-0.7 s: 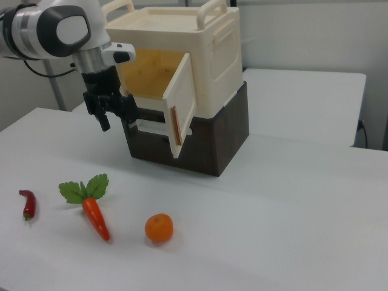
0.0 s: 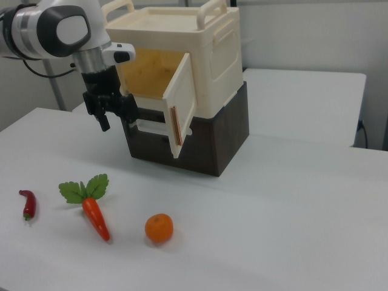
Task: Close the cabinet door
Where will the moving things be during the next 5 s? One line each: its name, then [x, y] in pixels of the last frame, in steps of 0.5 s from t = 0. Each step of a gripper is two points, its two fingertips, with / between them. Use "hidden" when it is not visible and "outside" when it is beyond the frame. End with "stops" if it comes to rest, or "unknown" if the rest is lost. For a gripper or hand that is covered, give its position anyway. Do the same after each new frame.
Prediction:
cream cabinet door with orange handle: [181, 103] [181, 103] [181, 103] [181, 103] [181, 103] [179, 103] [171, 102] [161, 97] [148, 83] [151, 80] [155, 77]
black robot gripper: [106, 130]/[132, 122] [112, 131]/[129, 126] [118, 132]/[126, 130] [132, 119]/[135, 118] [153, 93]/[157, 91] [171, 71]/[175, 69] [168, 80]/[172, 78] [163, 83]/[167, 81] [155, 74]/[158, 71] [152, 81]/[155, 78] [150, 90]/[153, 87]

